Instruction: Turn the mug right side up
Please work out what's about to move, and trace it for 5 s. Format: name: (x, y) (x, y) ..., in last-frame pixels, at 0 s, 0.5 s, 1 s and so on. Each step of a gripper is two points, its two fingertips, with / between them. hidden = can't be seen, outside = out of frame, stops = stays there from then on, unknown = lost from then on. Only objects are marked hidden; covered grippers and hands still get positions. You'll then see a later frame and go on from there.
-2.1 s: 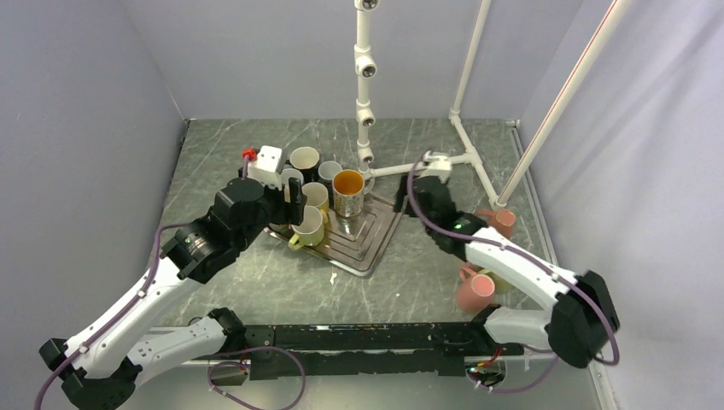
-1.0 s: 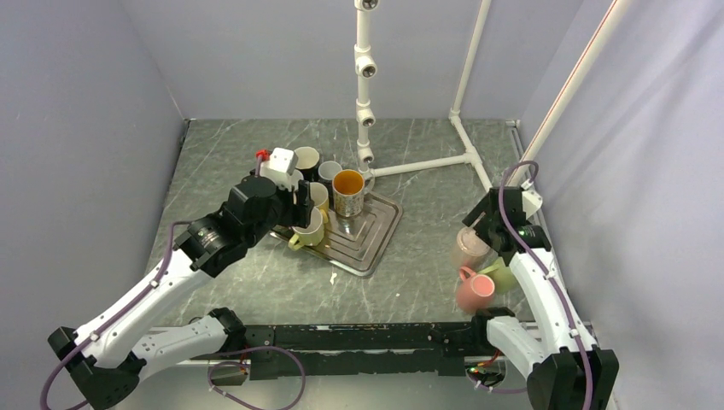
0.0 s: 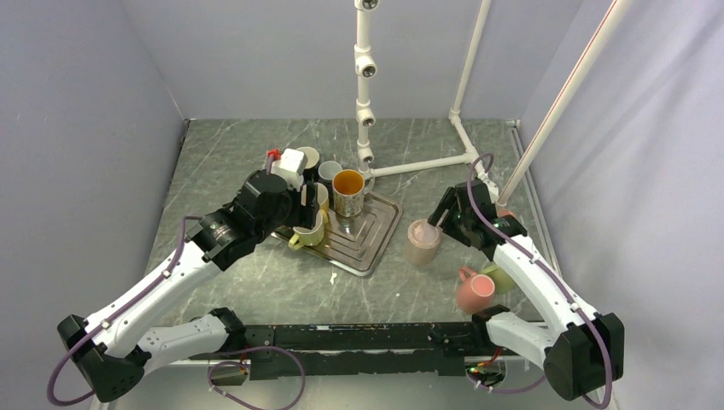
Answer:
pale pink mug with dark interior: (423, 242) (423, 242) (414, 256) (400, 264) (395, 268) (392, 269) (390, 271) (389, 272) (390, 272) (392, 269) (399, 243)
robot's left gripper: (291, 198)/(318, 205) (293, 199)/(320, 207) (303, 206)/(329, 213) (328, 220)/(350, 225) (327, 221)/(350, 225) (327, 218)/(350, 223) (327, 218)/(350, 222) (325, 217)/(348, 221) (320, 218)/(343, 222) (317, 220)/(341, 224) (313, 223)/(341, 227)
robot's right gripper: (431, 218)/(452, 231) (440, 214)/(456, 221) (430, 239)/(445, 244) (418, 255)/(435, 260) (415, 251)/(434, 252) (403, 264)/(424, 262) (394, 289)/(410, 284) (392, 290)/(409, 283) (399, 285)/(409, 280) (401, 280)/(407, 278) (415, 260)/(422, 258)

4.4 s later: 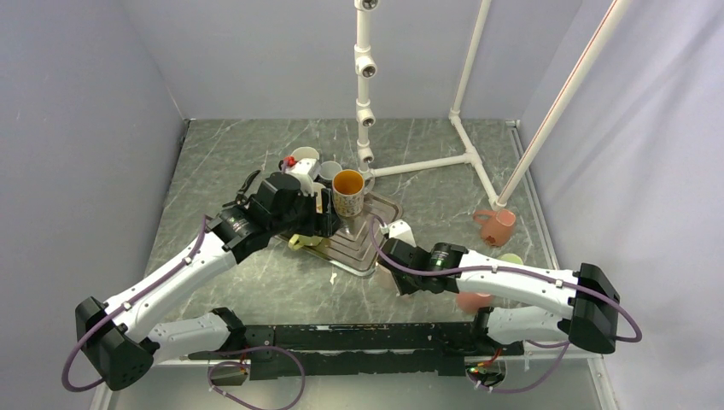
pale pink mug with dark interior: (391, 272) (398, 246) (405, 220) (403, 223) (394, 218) (389, 216) (385, 214) (381, 211) (365, 220) (348, 231) (349, 230)
robot's left gripper: (318, 219)/(342, 223) (313, 223)/(341, 228) (325, 223)/(351, 223) (363, 249)/(379, 237) (381, 248)/(393, 236) (386, 241)/(390, 232) (391, 234)/(391, 231) (380, 234)/(383, 233) (344, 240)/(349, 241) (334, 244)/(339, 246) (334, 241)/(340, 243)
robot's right gripper: (401, 282)/(408, 278) (413, 265)/(420, 263) (413, 234)/(420, 234) (408, 236)/(412, 239) (399, 231)/(402, 234) (392, 226)/(393, 229) (395, 225)/(395, 227) (394, 228)/(397, 235) (412, 226)/(422, 235) (427, 225)/(441, 236) (431, 225)/(446, 236)

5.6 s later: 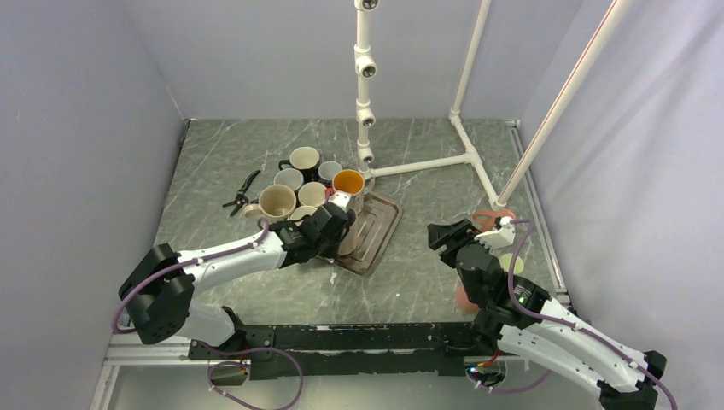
terracotta mug with flower print: (497, 227) (497, 227) (497, 227) (497, 227) hidden (494, 227) (491, 226) (474, 223) (428, 236) (422, 241) (424, 240)
robot's left gripper: (331, 243)/(336, 244) (323, 243)/(335, 246) (317, 238)/(342, 246) (310, 218)/(340, 229) (303, 223)/(333, 233) (302, 226)/(332, 236) (302, 228)/(331, 239) (321, 233)/(348, 247) (357, 235)/(378, 250) (382, 232)/(398, 249) (406, 229)/(415, 242)
robot's right gripper: (431, 225)/(447, 236) (431, 225)/(447, 237) (431, 223)/(452, 236) (449, 205)/(477, 219) (488, 204)/(512, 224) (499, 209)/(519, 227) (499, 213)/(513, 224) (472, 213)/(488, 221) (429, 228)/(446, 230) (422, 242)/(448, 245) (430, 231)/(454, 238)

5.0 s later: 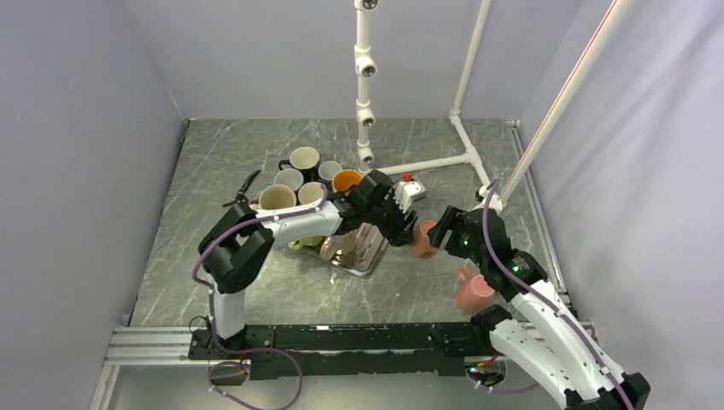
terracotta mug with flower print: (424, 240) (424, 238) (424, 236) (426, 221) (430, 196) (435, 179) (438, 176) (438, 170) (435, 168) (420, 172) (405, 198)
robot's left gripper: (406, 229)/(414, 242) (410, 236)/(415, 243) (416, 242)/(416, 242) (416, 235)/(416, 236) (421, 198)/(422, 199) (422, 192)/(423, 192) (422, 190)/(422, 190) (422, 187)/(422, 188) (406, 194)/(416, 206) (331, 196)/(356, 210) (290, 211)/(321, 221)
robot's right gripper: (430, 231)/(454, 238) (434, 231)/(455, 240) (436, 230)/(456, 241) (434, 231)/(451, 242) (423, 222)/(432, 232) (417, 205)/(416, 207) (423, 199)/(418, 198) (422, 195)/(419, 193) (422, 191)/(422, 190) (421, 194)/(424, 193) (413, 220)/(416, 219)

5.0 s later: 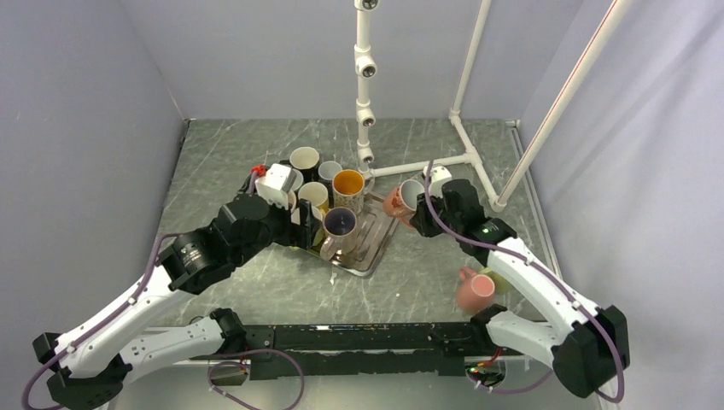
terracotta mug with flower print: (404, 200) (393, 206) (386, 207) (381, 207) (377, 208) (376, 208) (376, 206) (377, 203) stops
robot's right gripper: (412, 220)/(415, 219) (401, 223)/(404, 221) (399, 219)/(402, 217) (394, 219)/(397, 216) (387, 220)/(400, 205) (388, 218)/(404, 209) (383, 222)/(389, 223) (374, 216)/(379, 218) (374, 212)/(381, 214) (379, 208)/(394, 209) (474, 203)/(499, 221)

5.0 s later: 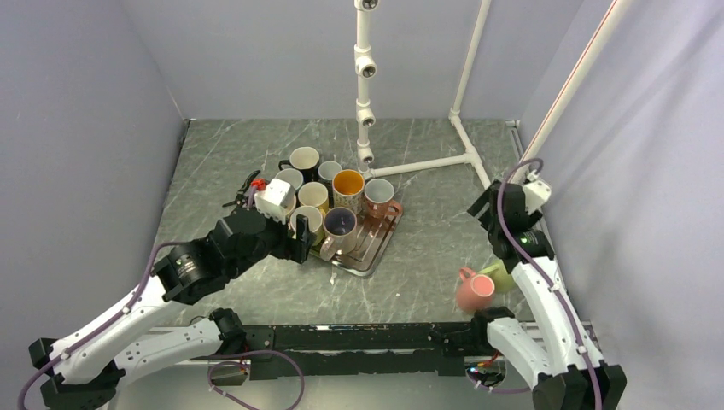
light green mug: (502, 273) (502, 273) (492, 266) (476, 257) (459, 250) (443, 242) (439, 238) (440, 236) (439, 232) (420, 216) (402, 200)
robot's left gripper: (285, 222)/(316, 235) (289, 224)/(319, 238) (290, 225)/(319, 239) (293, 226)/(323, 241) (342, 232)/(365, 247) (385, 240)/(408, 258) (412, 239)/(432, 254) (425, 240)/(436, 247) (431, 243)/(432, 243) (414, 245)/(415, 247) (399, 209)/(401, 210)
robot's right gripper: (480, 205)/(506, 224) (522, 235)/(540, 266) (497, 249)/(511, 277) (476, 231)/(493, 254) (430, 222)/(455, 233) (432, 223)/(462, 234) (462, 200)/(488, 220) (473, 204)/(496, 225) (475, 206)/(497, 227) (472, 205)/(495, 225) (454, 202)/(477, 215)

